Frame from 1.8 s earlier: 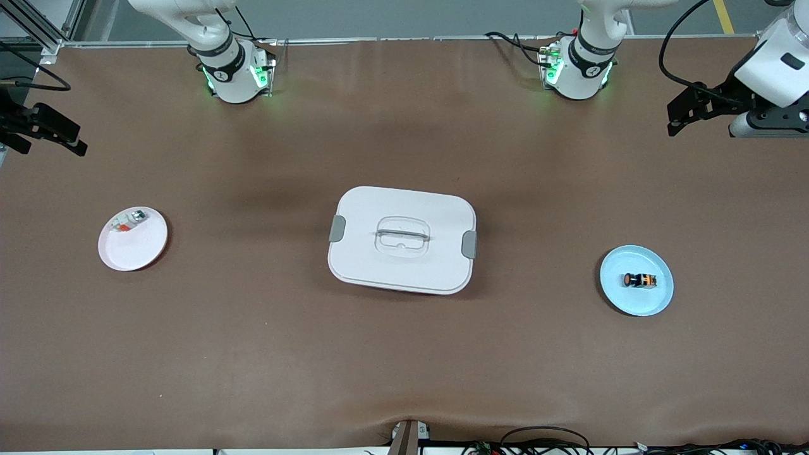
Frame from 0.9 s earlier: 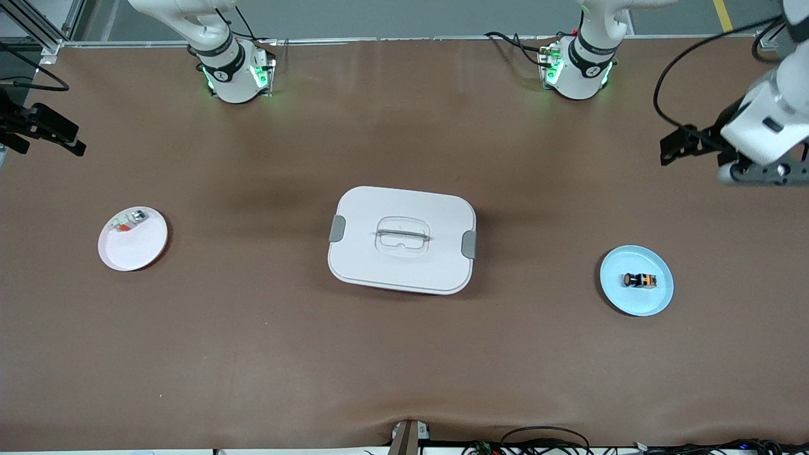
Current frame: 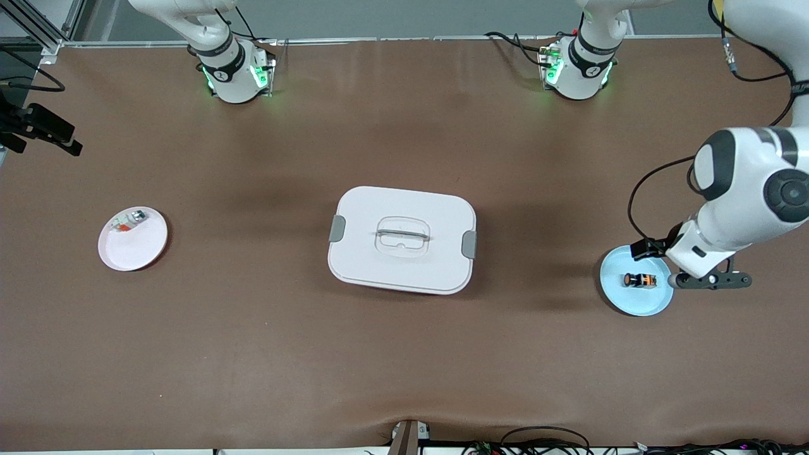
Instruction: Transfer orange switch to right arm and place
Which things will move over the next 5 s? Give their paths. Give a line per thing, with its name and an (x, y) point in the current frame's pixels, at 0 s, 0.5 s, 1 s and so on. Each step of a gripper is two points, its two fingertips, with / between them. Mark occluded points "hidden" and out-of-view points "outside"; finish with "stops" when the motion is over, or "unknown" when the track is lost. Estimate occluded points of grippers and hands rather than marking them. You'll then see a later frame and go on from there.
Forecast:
orange and black switch: (640, 281) (640, 281) (640, 281) (640, 281) (640, 280) (642, 278) (644, 275) (629, 263) (578, 244) (514, 227) (450, 213)
robot's left gripper: (637, 258)/(678, 257) (641, 274)/(679, 276) (640, 278)/(675, 280) (627, 281)/(661, 284) (624, 281)/(656, 283) (629, 284)/(654, 285) (639, 282)/(666, 281) (622, 266)/(650, 260) (574, 251)/(599, 239) (499, 222)/(524, 205) (433, 212)/(453, 190)
robot's right gripper: (26, 148)/(78, 151) (26, 148)/(78, 151) (26, 148)/(78, 151) (26, 148)/(78, 151) (26, 148)/(78, 151) (26, 148)/(78, 151) (23, 148)/(75, 152) (22, 149)/(74, 152) (18, 149)/(70, 152) (10, 146)/(64, 150) (49, 143)/(96, 143)

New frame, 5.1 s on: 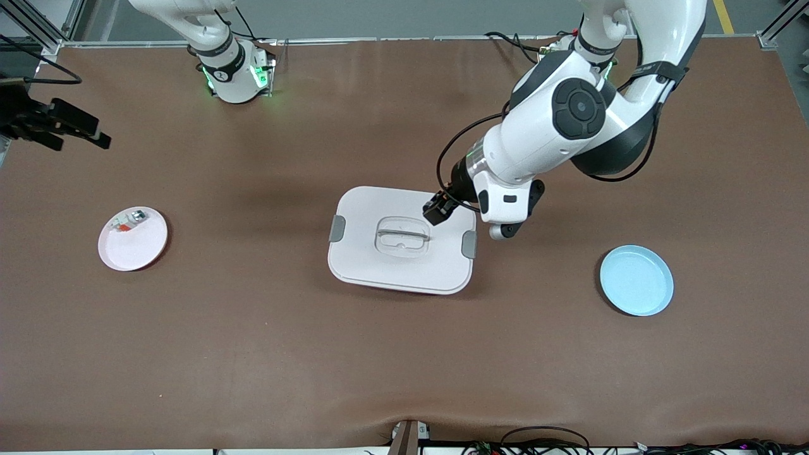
orange and black switch: (436, 210) (409, 201) (384, 189) (376, 184) (369, 180) (367, 179) (367, 179) (366, 179) (341, 196) (260, 212) (185, 215)
robot's left gripper: (427, 215)/(446, 192) (401, 207)/(413, 179) (378, 206)/(382, 174) (363, 207)/(367, 175) (361, 205)/(365, 173) (361, 205)/(365, 173) (361, 205)/(364, 173) (361, 205)/(364, 173) (369, 217)/(375, 173) (442, 238)/(453, 196) (539, 249)/(566, 216)
robot's right gripper: (66, 146)/(109, 144) (167, 162)/(198, 160) (270, 160)/(290, 156) (325, 162)/(348, 157) (347, 180)/(372, 178) (351, 184)/(377, 181) (363, 186)/(377, 182) (364, 186)/(377, 182) (347, 192)/(359, 184) (255, 214)/(267, 201) (174, 221)/(182, 206)

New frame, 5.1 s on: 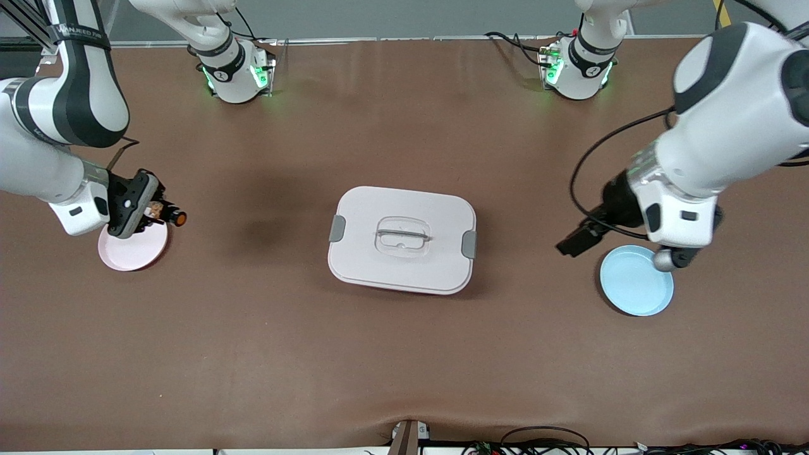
orange and black switch: (169, 215) (152, 223) (140, 226) (139, 227) (138, 233) (141, 238) stops
robot's left gripper: (562, 249)/(592, 219) (636, 228)/(681, 211) (682, 190)/(737, 183) (684, 151)/(742, 148) (680, 151)/(738, 148) (680, 151)/(737, 148) (679, 149)/(736, 147) stops
robot's right gripper: (161, 221)/(169, 205) (143, 233)/(149, 217) (126, 233)/(132, 219) (130, 233)/(136, 221) (128, 241)/(134, 228) (132, 245)/(137, 233) (133, 249)/(138, 236) (127, 256)/(137, 231) (110, 265)/(124, 232) (100, 253)/(124, 222) (101, 220)/(138, 200)

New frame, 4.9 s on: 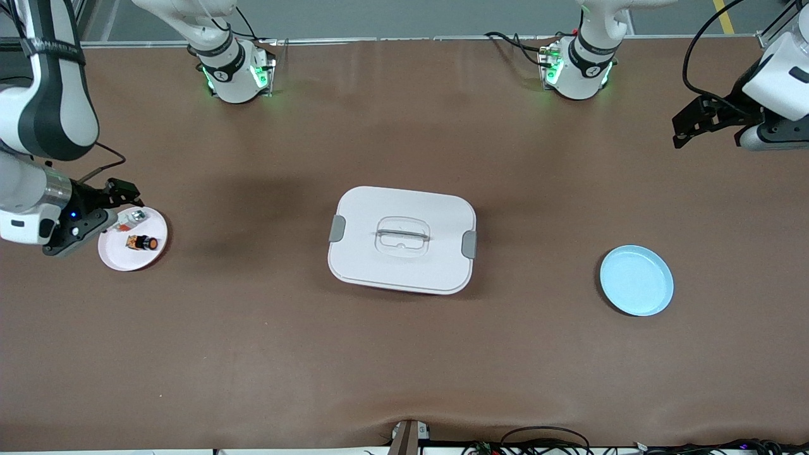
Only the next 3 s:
robot's right gripper: (104, 228)/(139, 204) (91, 206)/(135, 196) (45, 203)/(96, 196) (50, 187)/(101, 187) (35, 159)/(86, 160) (38, 152)/(89, 152) (34, 147)/(85, 148)

